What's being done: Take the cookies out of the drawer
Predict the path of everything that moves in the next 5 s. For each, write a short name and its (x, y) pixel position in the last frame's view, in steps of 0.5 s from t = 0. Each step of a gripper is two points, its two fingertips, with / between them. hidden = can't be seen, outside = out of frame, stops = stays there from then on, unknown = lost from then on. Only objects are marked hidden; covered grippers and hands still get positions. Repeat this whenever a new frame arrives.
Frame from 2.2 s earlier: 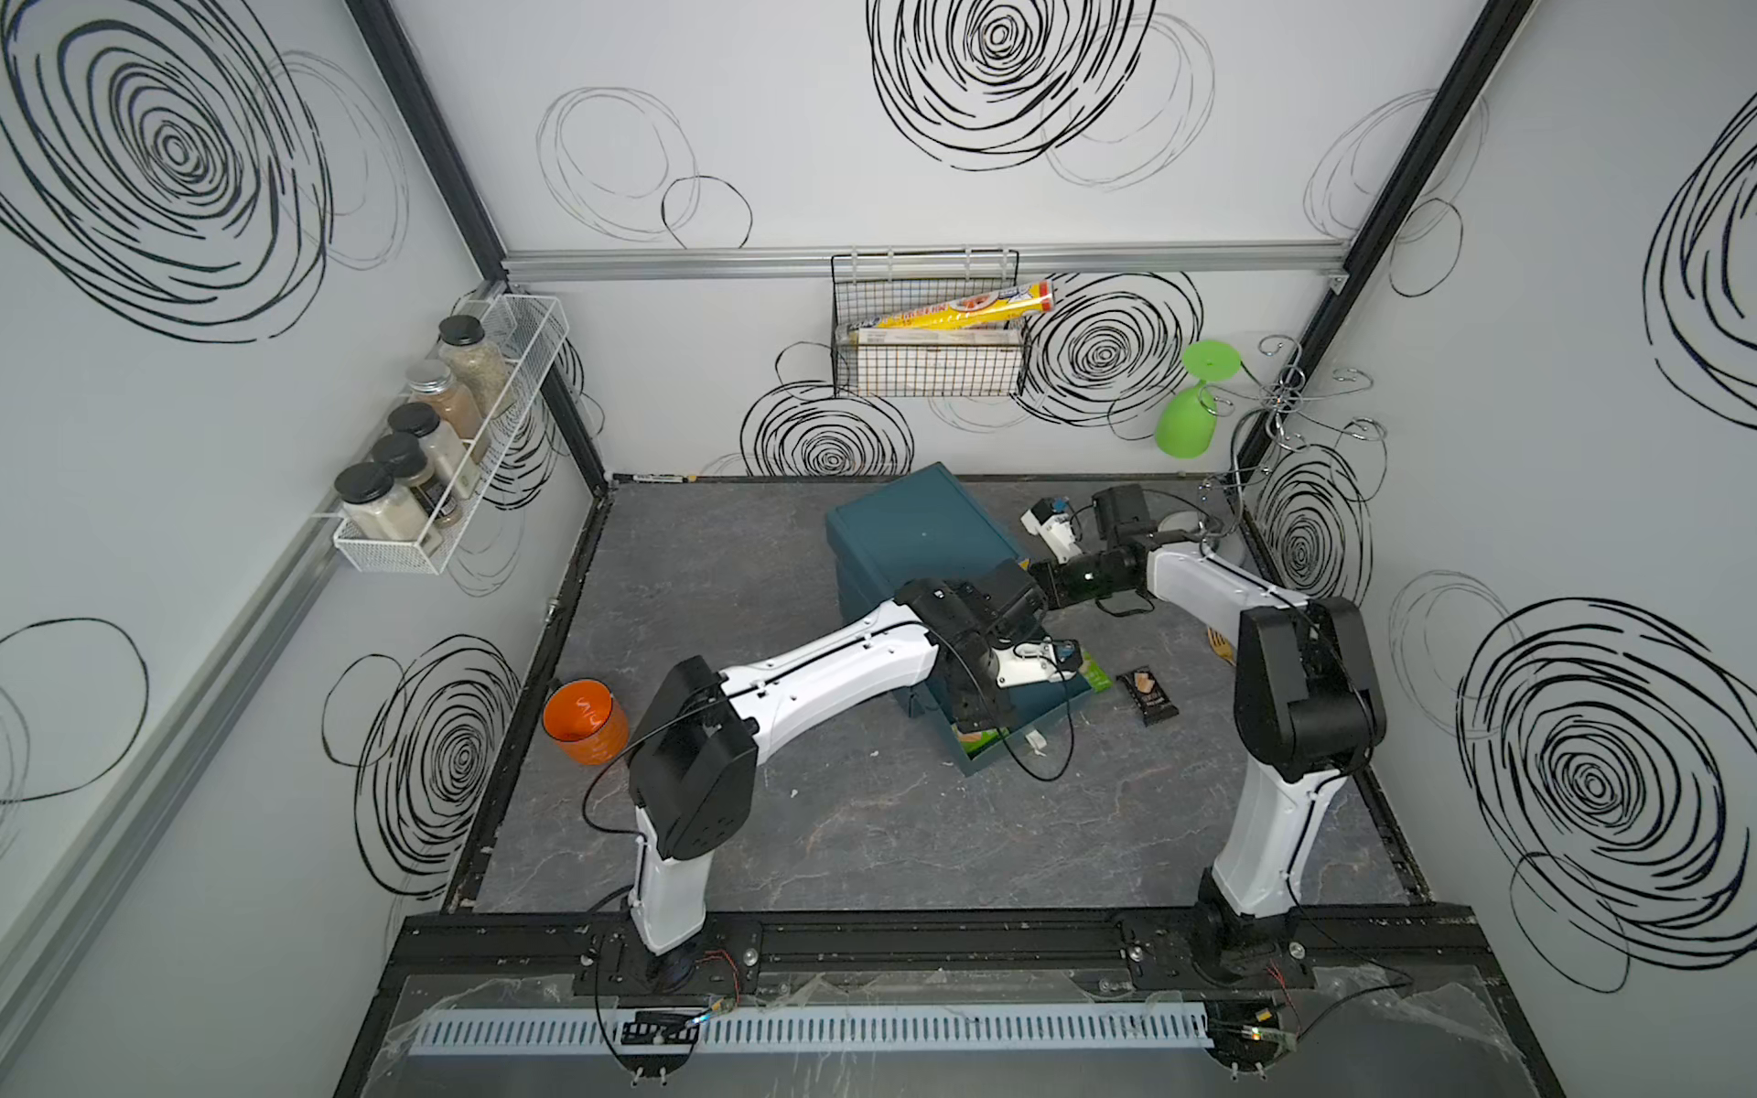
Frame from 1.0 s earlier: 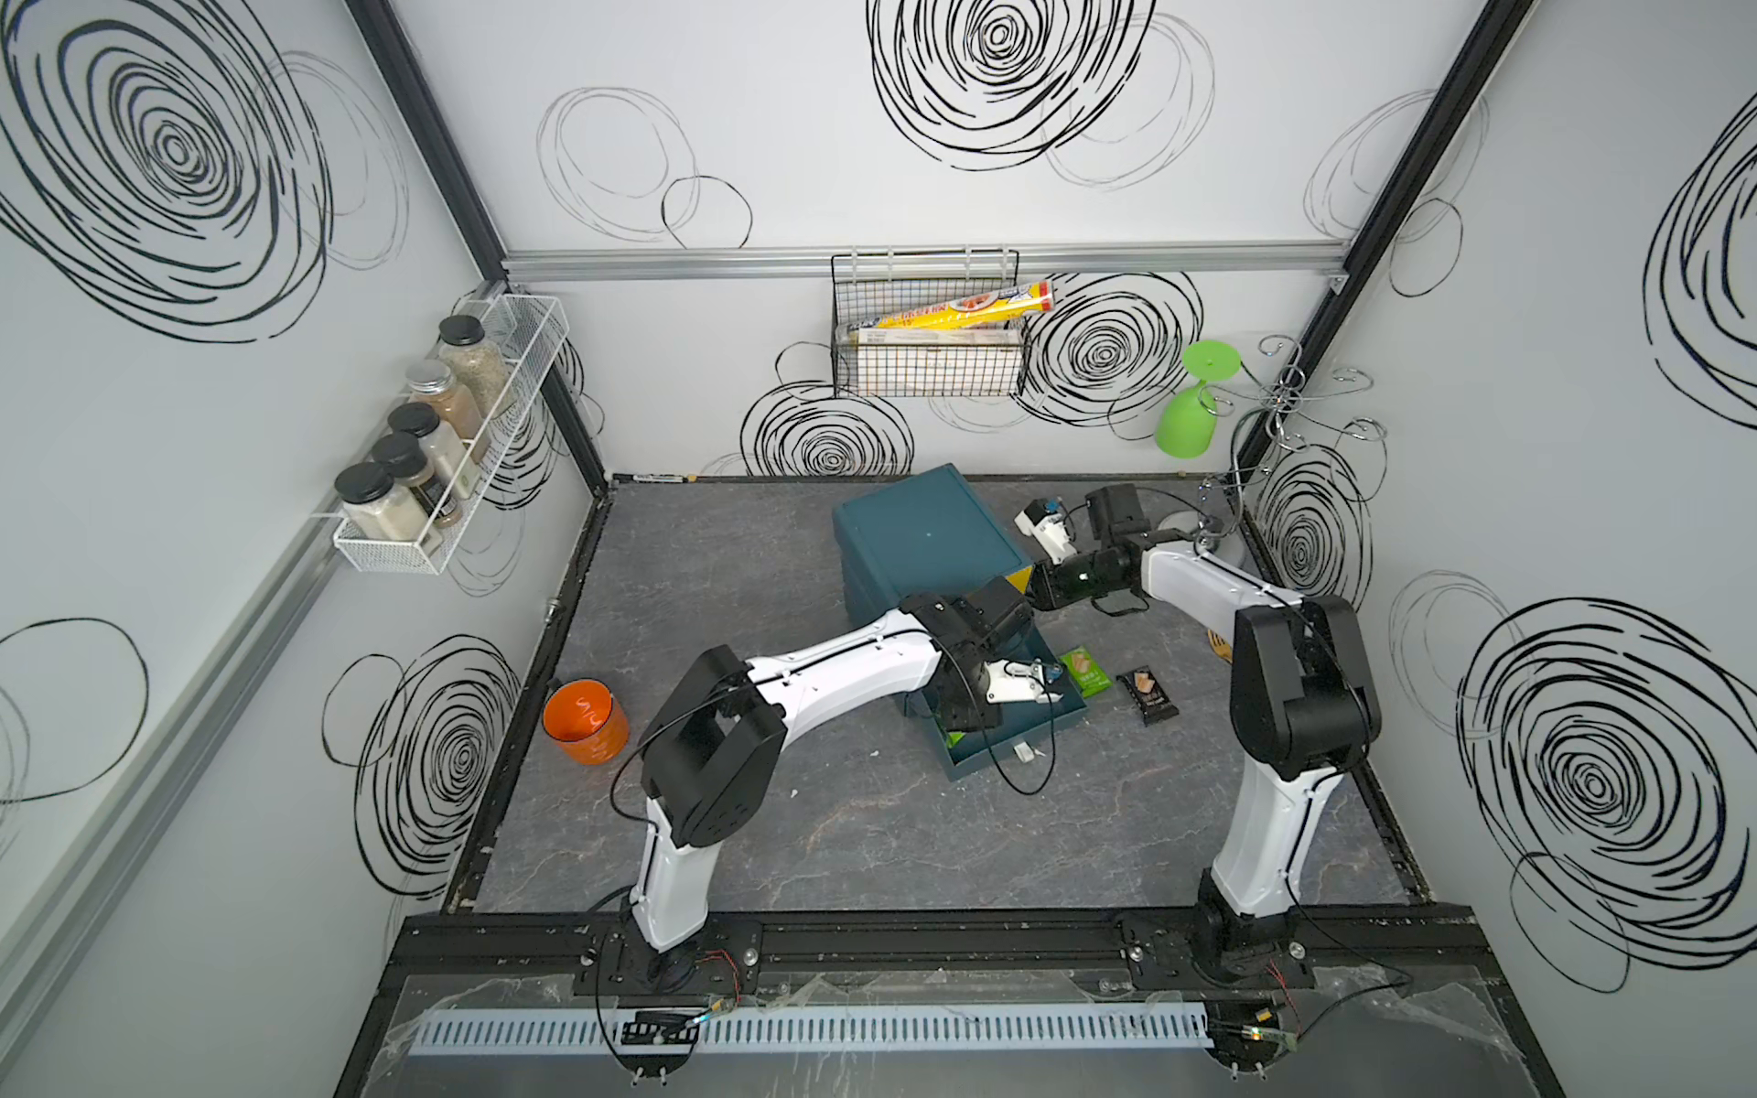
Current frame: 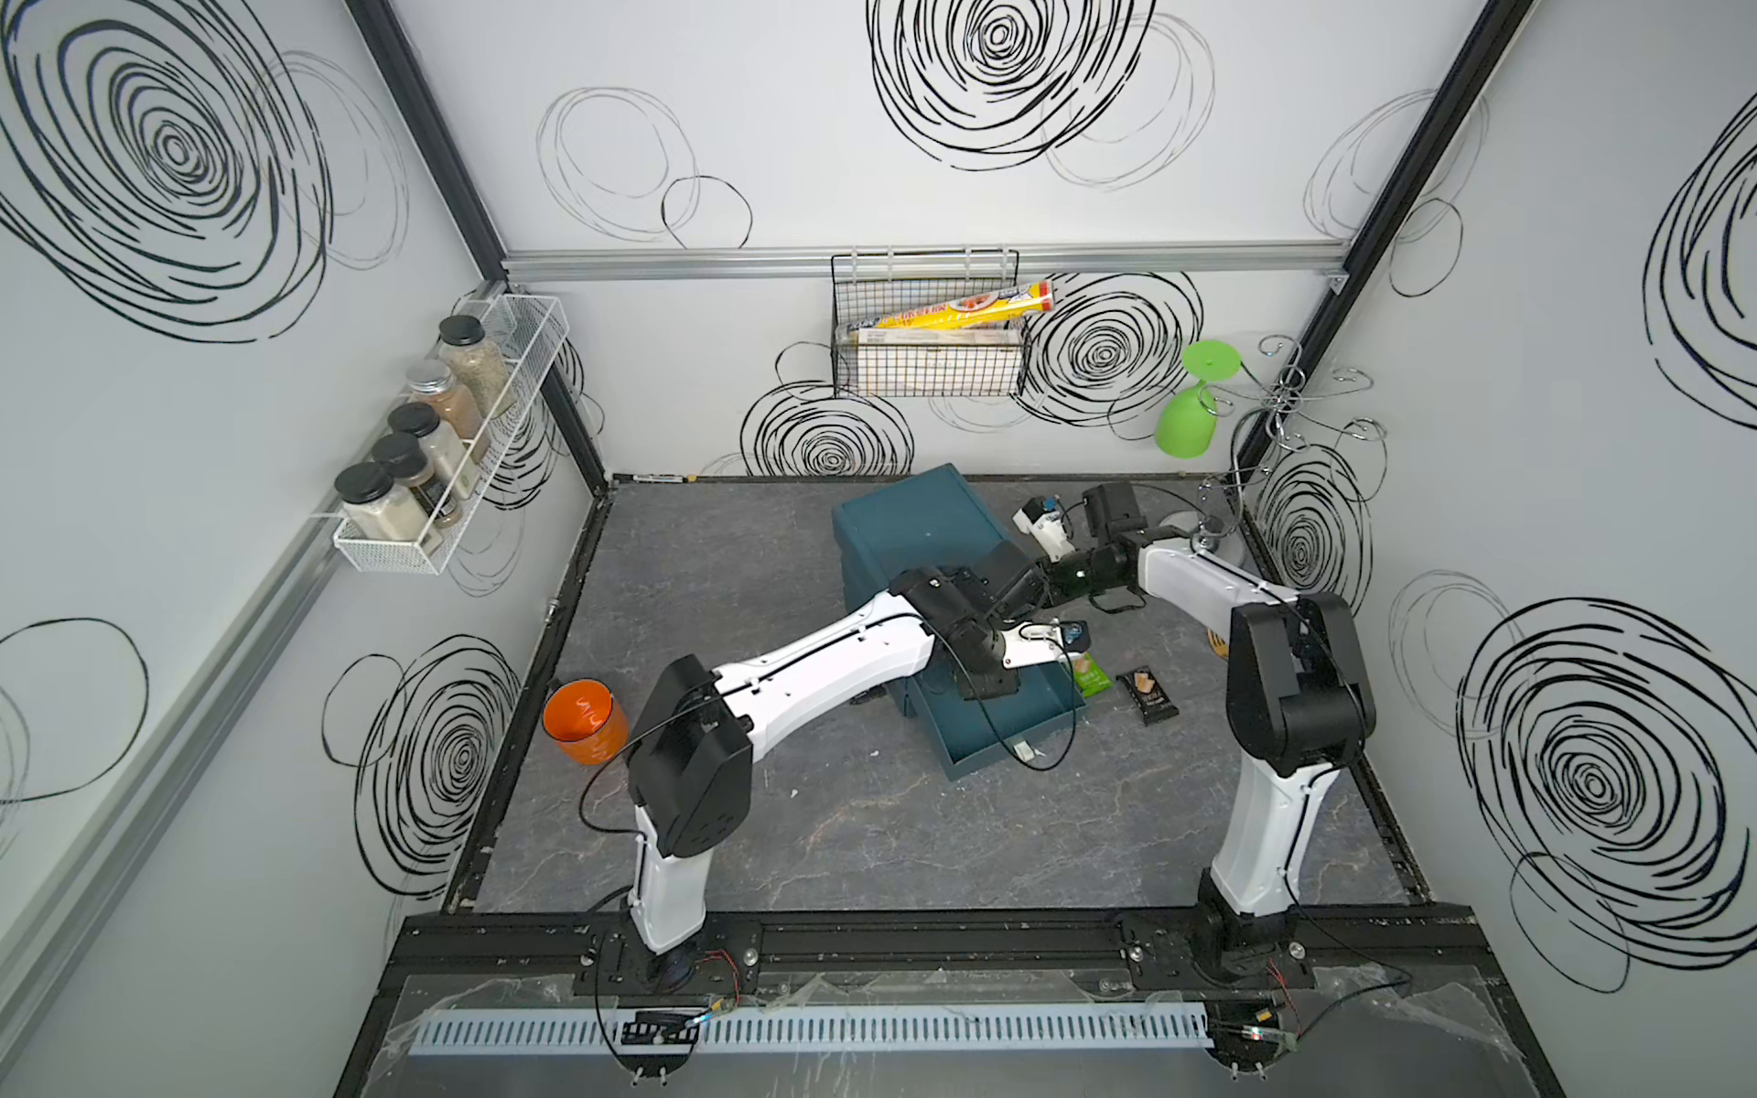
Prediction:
teal drawer with white tab: (991, 692) (991, 692) (991, 692) (991, 692) (991, 692) (991, 692) (991, 692) (991, 692) (991, 692) (989, 688) (963, 648)
green cookie packet: hidden hidden (852, 643) (837, 694) (828, 746) (837, 760) stops
robot's left gripper: (1005, 663)/(1007, 675) (919, 555)/(928, 568) (837, 641)/(848, 643) (805, 687)/(815, 684) (809, 706)/(831, 699) (784, 665)/(822, 654) (872, 465)/(884, 466) (944, 499)/(947, 499) stops
robot's right gripper: (1007, 591)/(1014, 588) (1007, 588)/(1014, 586) (1007, 588)/(1014, 586) (1007, 588)/(1014, 586) (1008, 592)/(1015, 589) (1017, 586)/(1025, 584) (1104, 585)/(1104, 585) (1101, 687)/(1101, 687) (1066, 752)/(1066, 752) (1029, 749)/(1029, 749) (1002, 698)/(1002, 698)

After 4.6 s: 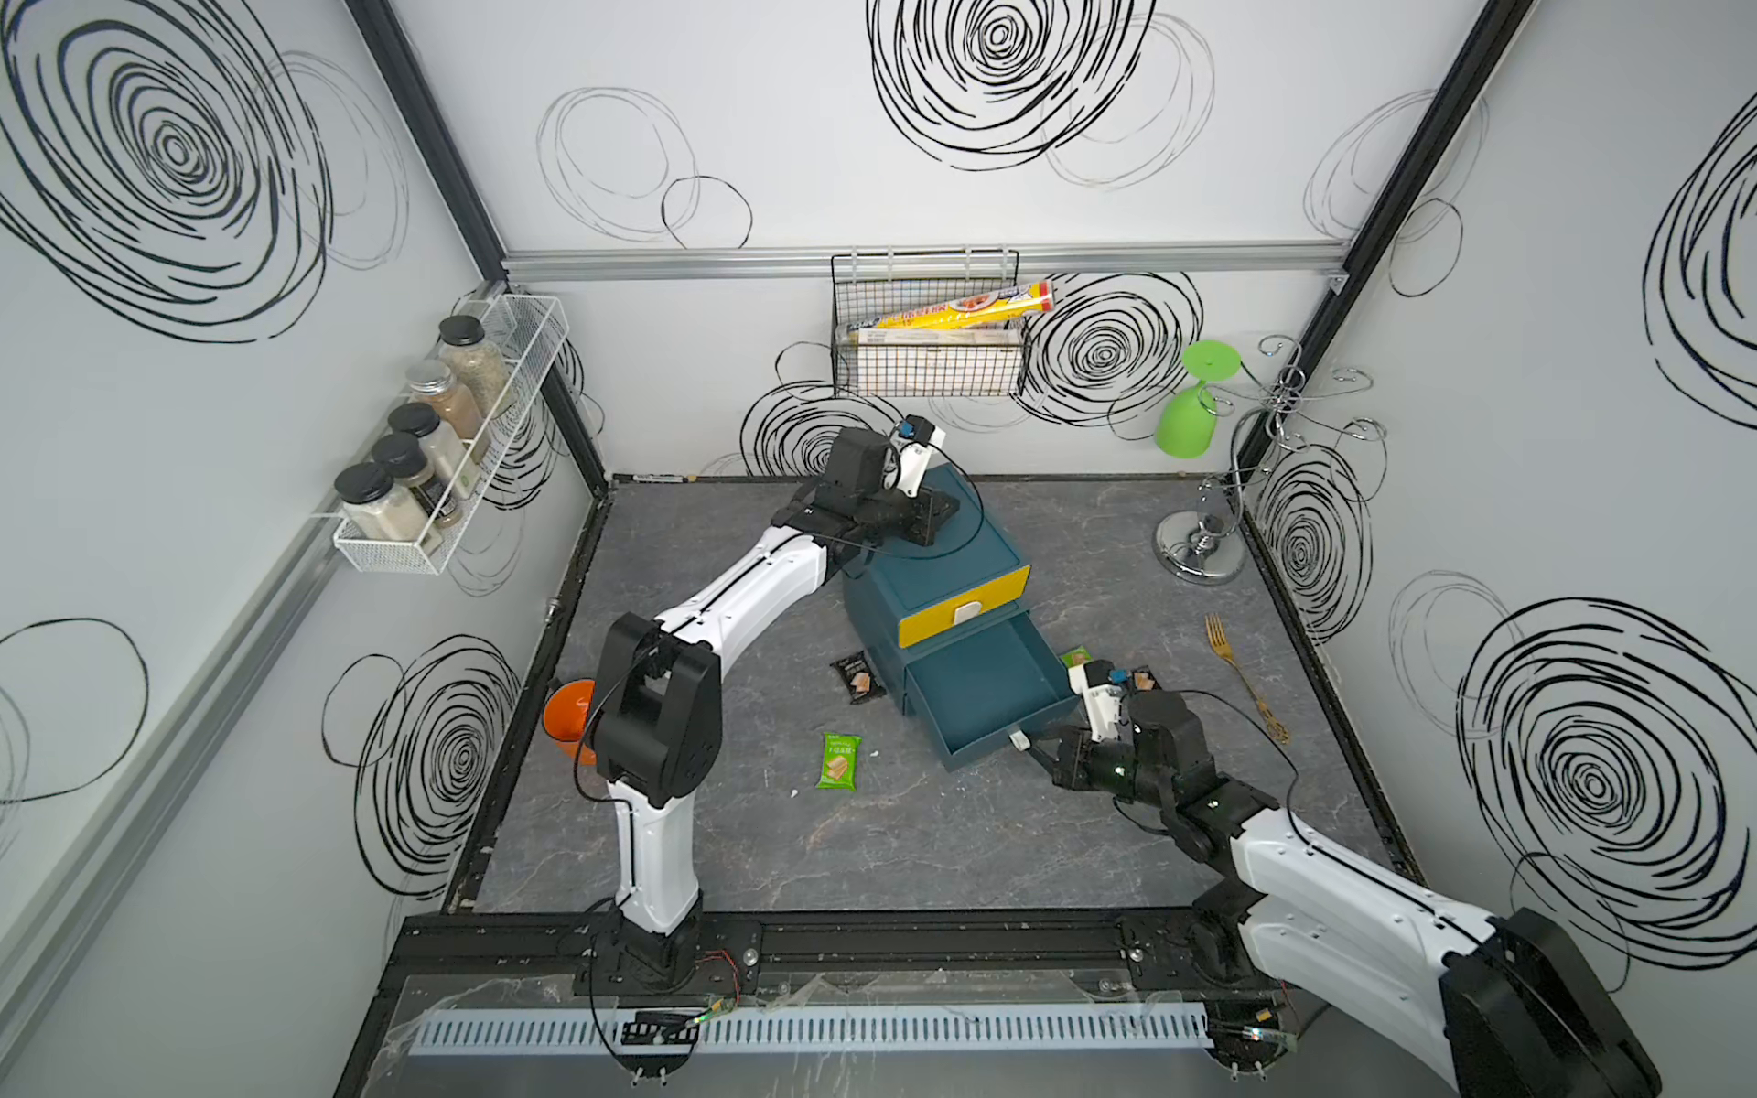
teal drawer with white tab: (986, 681) (955, 637) (930, 600) stops
teal drawer with white tab: hidden hidden (930, 628) (928, 626) (928, 626) (931, 631) (945, 656) (962, 689) stops
pale yellow cookie packet: hidden hidden hidden hidden hidden hidden (926, 688) (938, 714) stops
robot's right gripper: (1023, 742)/(1023, 742) (994, 686)/(994, 686) (962, 651)/(962, 651) (970, 703)/(982, 707) (958, 690)/(969, 696) (958, 679)/(962, 682) (977, 708)/(977, 708) (1001, 751)/(1002, 752) (999, 751)/(1000, 752) (994, 741)/(999, 748) (1032, 715)/(1049, 702)

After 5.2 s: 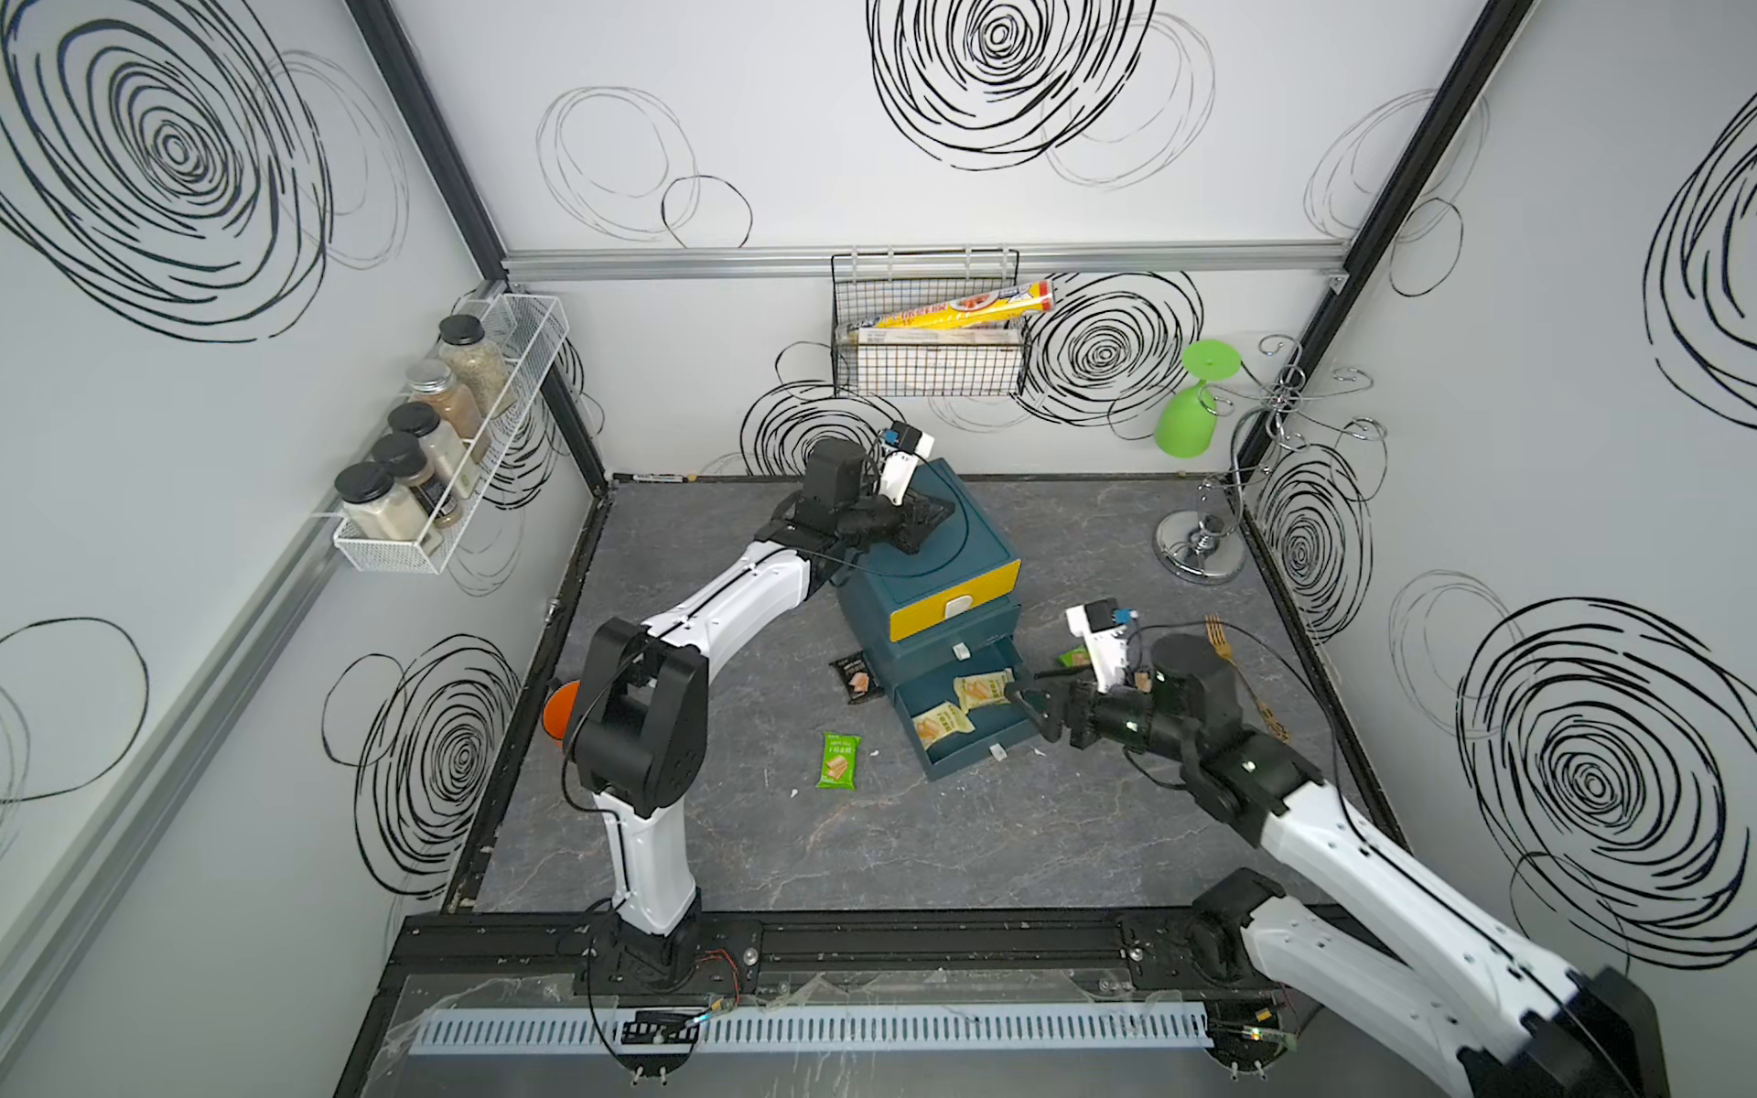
robot's right gripper: (1007, 690)/(1034, 679) (995, 682)/(1025, 642) (1009, 707)/(1017, 653) (1010, 707)/(1009, 650) (994, 681)/(993, 626) (987, 690)/(987, 661) (989, 708)/(988, 681) (983, 710)/(981, 674) (979, 706)/(975, 660) (984, 732)/(978, 686) (981, 716)/(979, 692)

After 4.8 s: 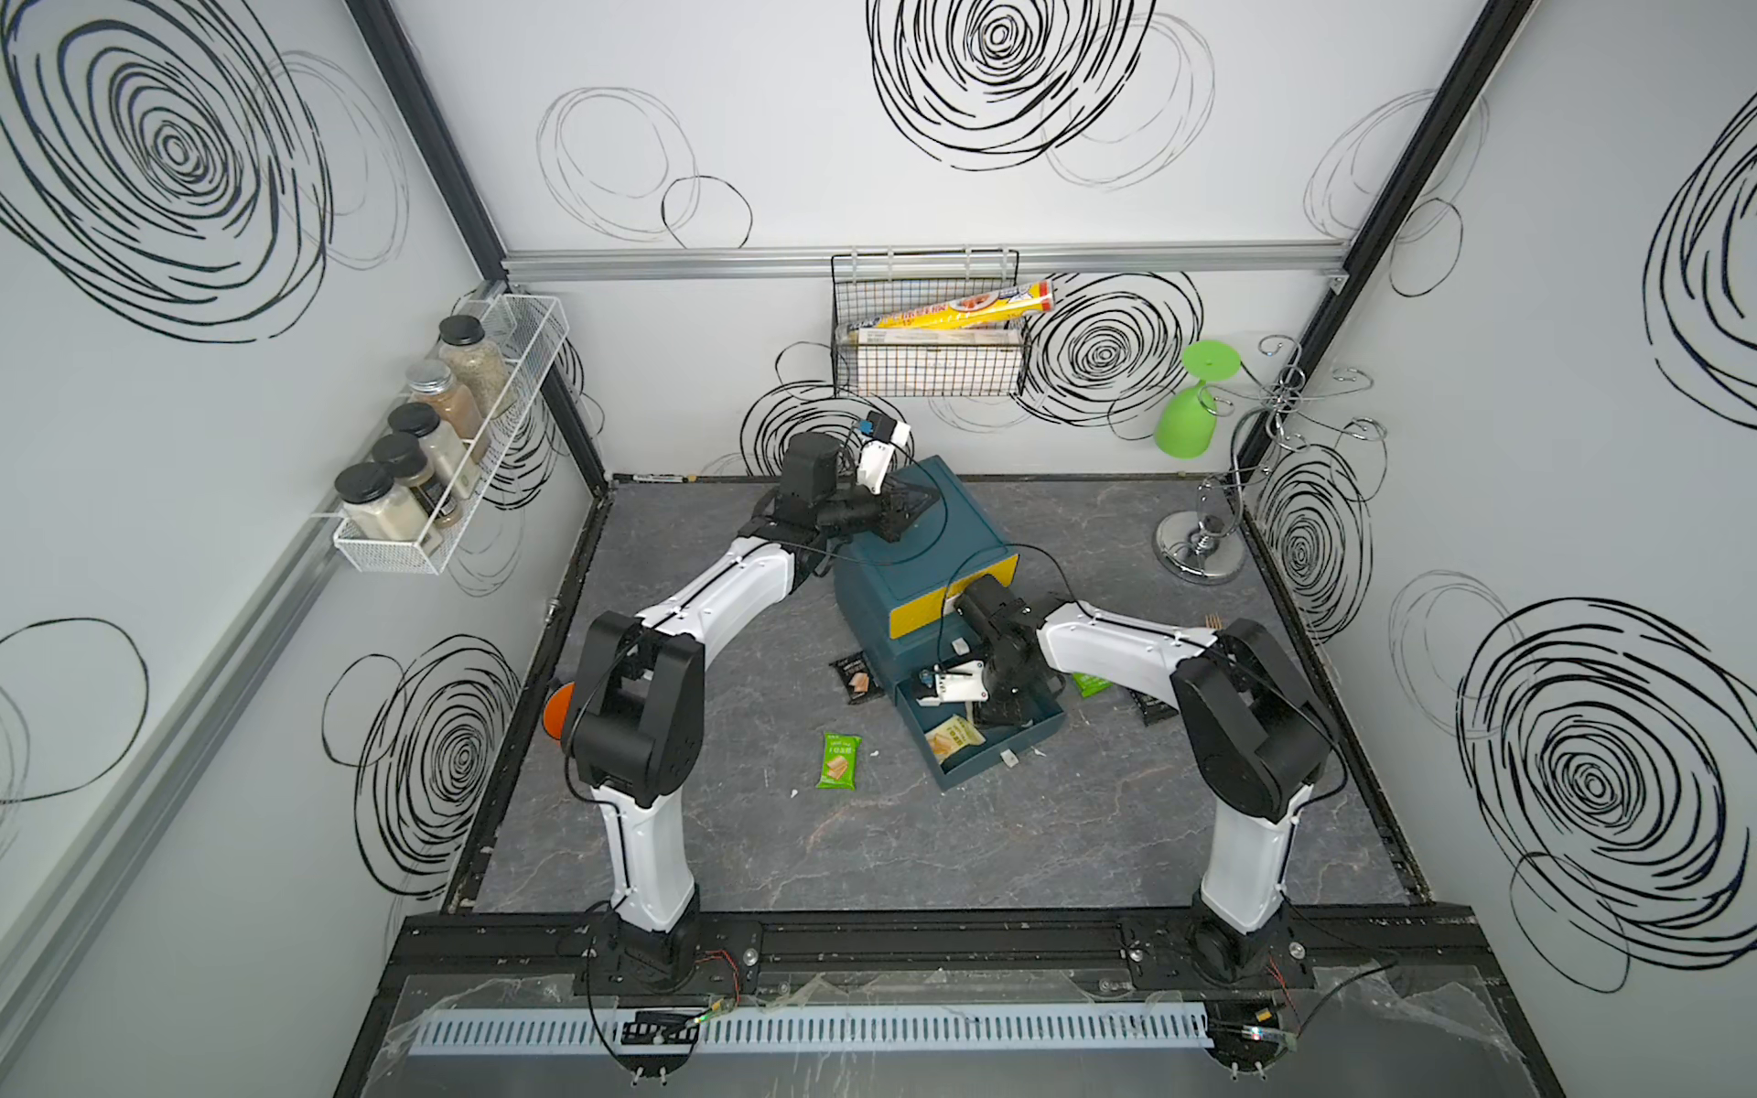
robot's left gripper: (935, 497)/(937, 498) (935, 497)/(937, 498) (933, 496)/(939, 498) (931, 494)/(945, 498) (929, 490)/(956, 494) (949, 456)/(990, 483) (991, 583)/(1025, 632) (978, 679)/(1003, 719) (968, 693)/(992, 730) (964, 704)/(987, 739) (969, 708)/(984, 731)
robot's right gripper: (984, 725)/(980, 696) (980, 688)/(978, 664) (1036, 626)/(1042, 603) (1060, 613)/(1071, 593) (1059, 598)/(1084, 571) (1067, 556)/(1101, 535) (1080, 554)/(1120, 541) stops

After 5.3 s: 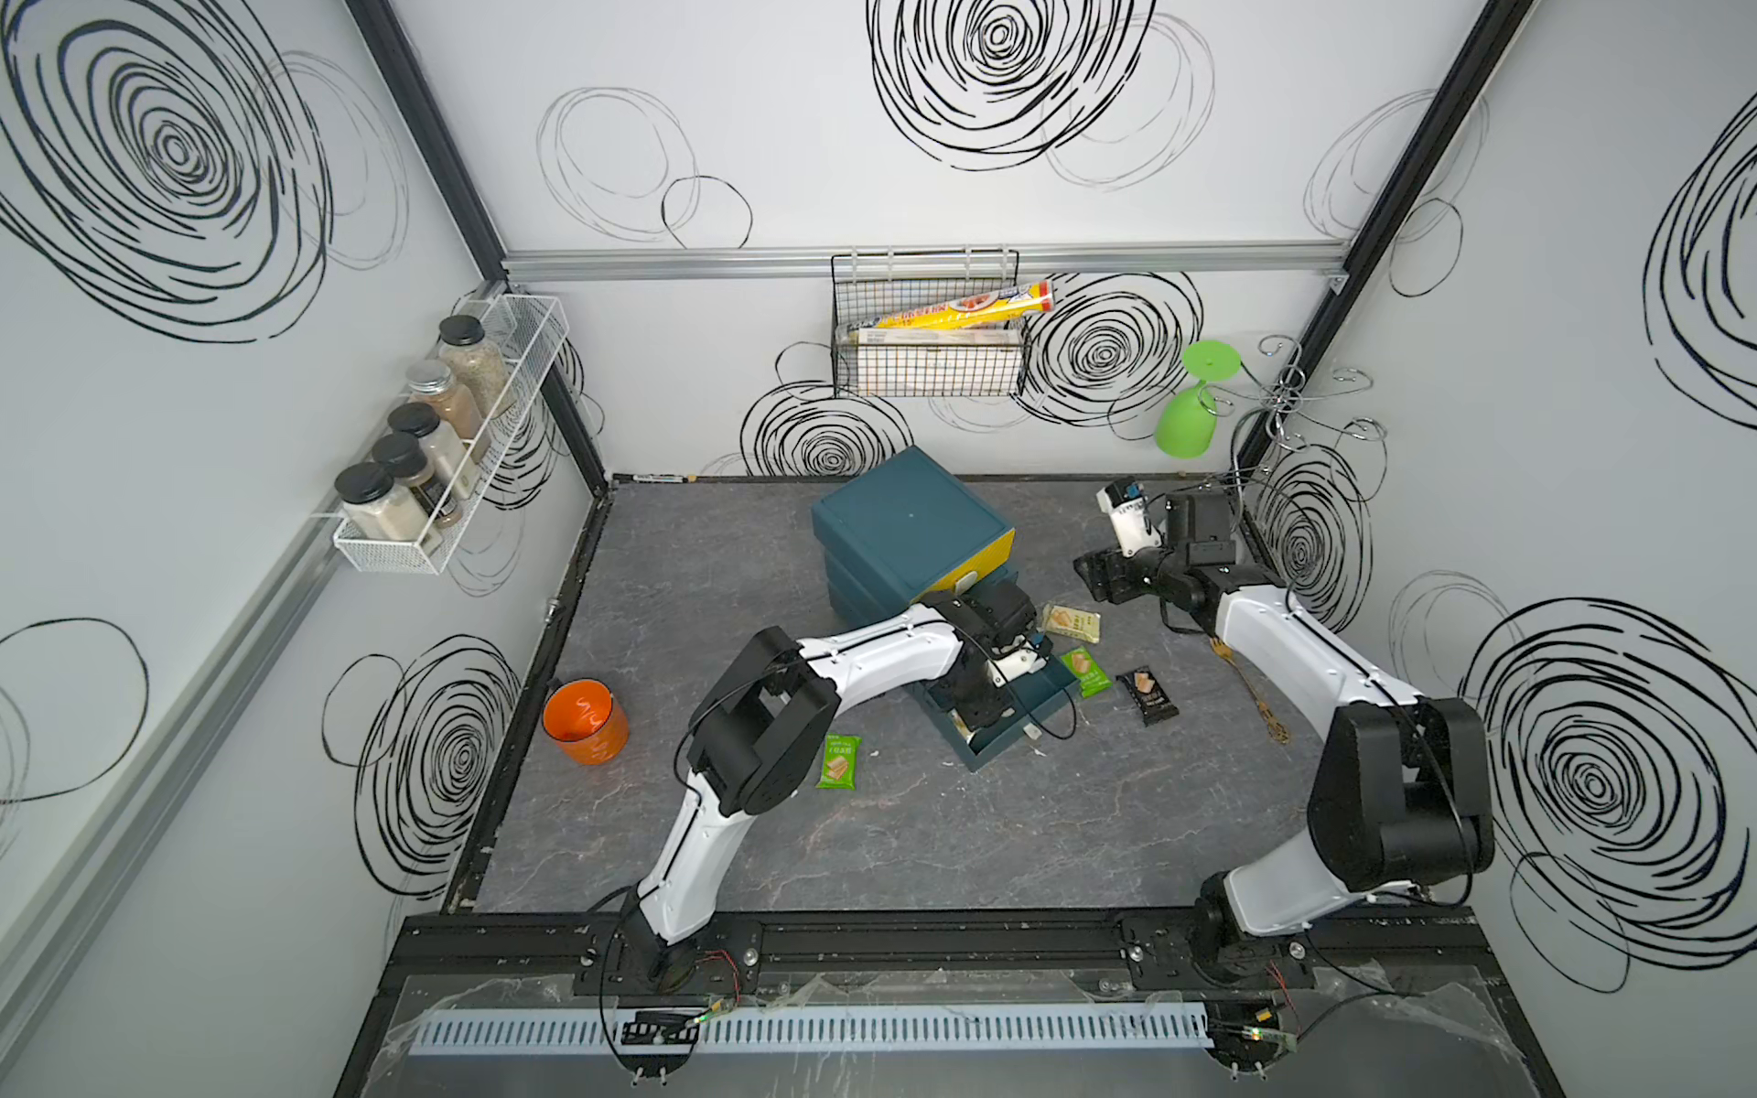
teal drawer cabinet: (917, 565) (917, 565) (917, 565) (917, 565) (917, 565) (917, 565) (917, 565) (917, 565) (917, 565) (964, 601) (961, 598)
teal drawer with white tab: (922, 582) hidden (922, 582) (922, 582) (922, 582) (922, 582) (922, 582) (922, 582) (922, 582) (972, 615) (969, 612)
teal drawer with white tab: (988, 686) (988, 686) (988, 686) (988, 686) (988, 686) (988, 686) (988, 686) (986, 683) (975, 667) (972, 645) (964, 640)
pale yellow cookie packet: (975, 719) (1024, 631) (808, 570) (783, 644) (777, 689) stops
robot's left gripper: (975, 699)/(991, 722) (1001, 624)/(1021, 649) (788, 572)/(819, 580) (750, 680)/(777, 675) (743, 690)/(800, 676) (747, 501)/(791, 493) (812, 468)/(826, 467) (841, 455)/(853, 456) (845, 466)/(855, 466) (898, 505)/(905, 506) (902, 504)/(909, 505)
robot's right gripper: (1077, 564)/(1115, 550) (1077, 559)/(1117, 547) (1077, 555)/(1116, 542) (1072, 566)/(1111, 555) (1073, 577)/(1108, 571) (1095, 646)/(1096, 646) (1059, 726)/(1060, 726) (1041, 749)/(1041, 750) (1016, 699)/(1017, 699) (1014, 689)/(1014, 689) (1005, 682)/(1005, 682)

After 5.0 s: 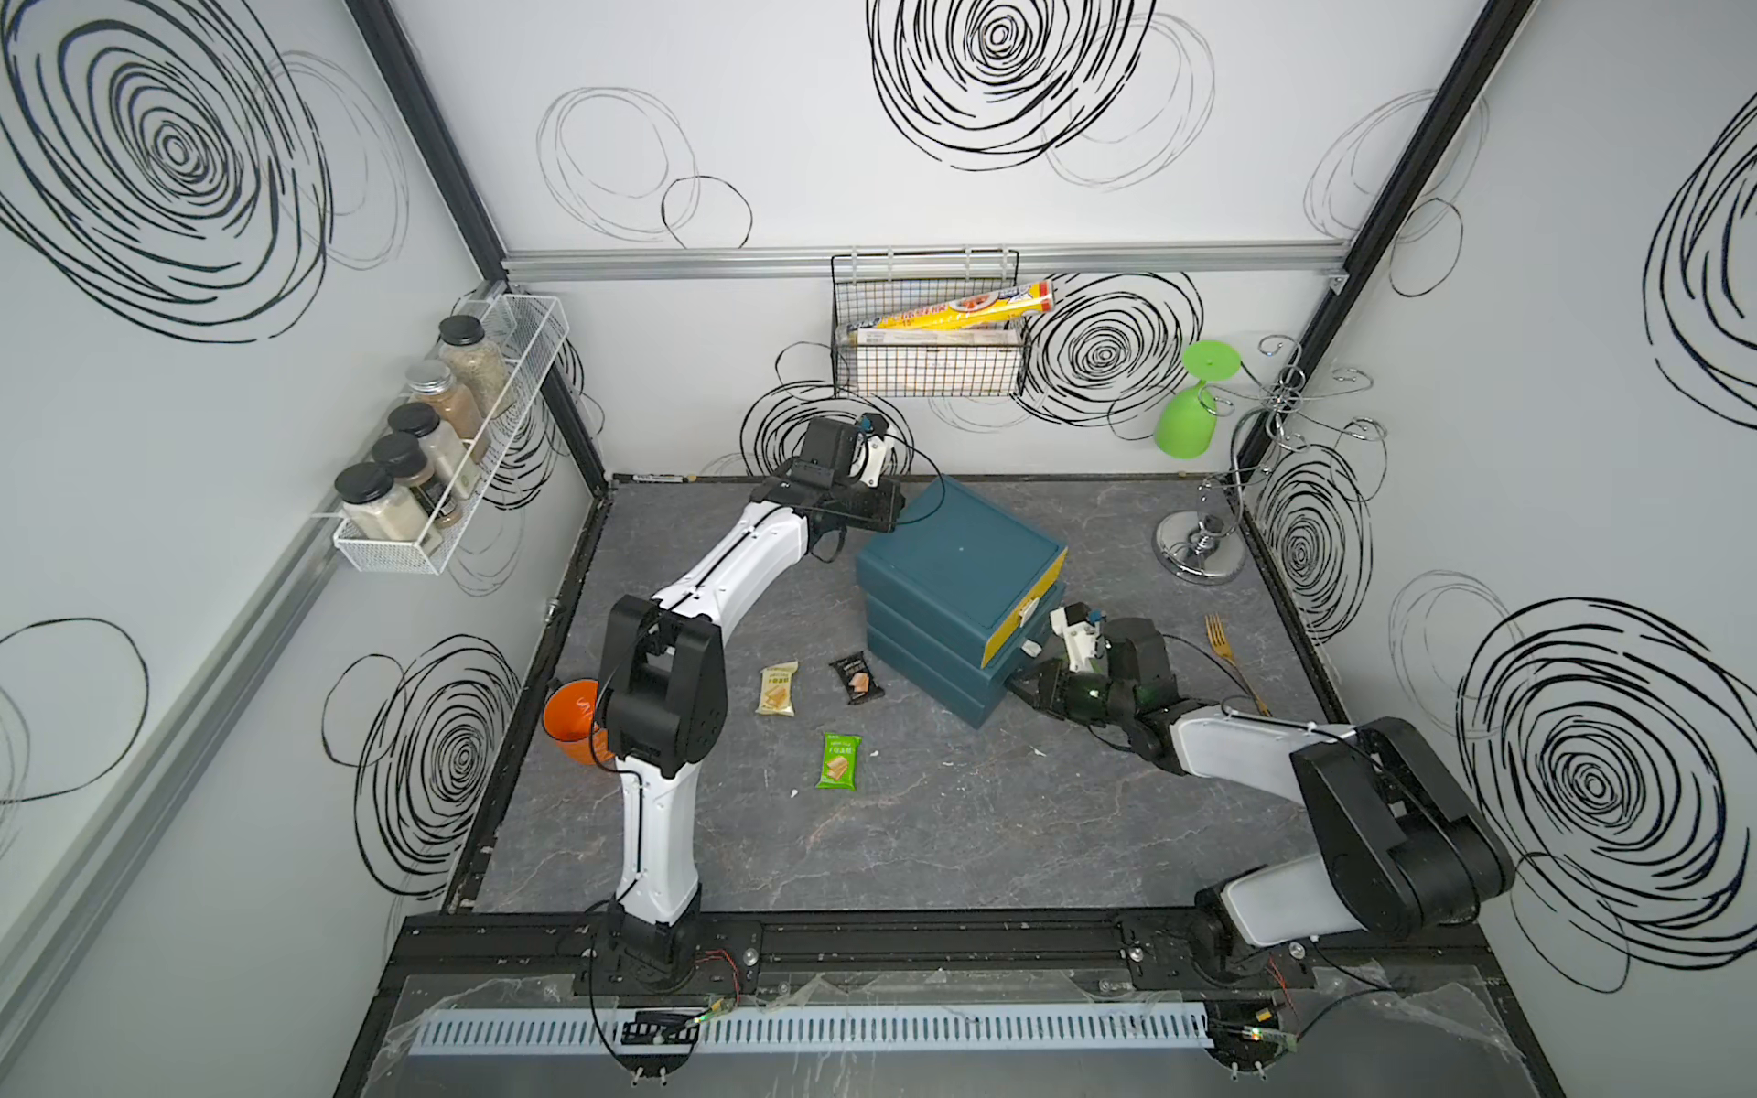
robot's left gripper: (902, 504)/(909, 505) (901, 507)/(917, 509) (843, 462)/(902, 461) (861, 595)/(863, 595) (889, 636)/(891, 635) (904, 611)/(906, 611) (914, 591)/(916, 591) (818, 539)/(867, 526) (679, 580)/(743, 565) (646, 637)/(714, 620) (660, 632)/(727, 620)
robot's right gripper: (1005, 682)/(1005, 682) (1002, 684)/(1002, 684) (1018, 663)/(1022, 663) (1096, 613)/(1097, 613) (1079, 547)/(1079, 547) (1051, 581)/(1051, 581) (1054, 604)/(1054, 604) (1100, 547)/(1113, 547) (1134, 602)/(1203, 597) (1158, 626)/(1231, 635) (1147, 639)/(1217, 648)

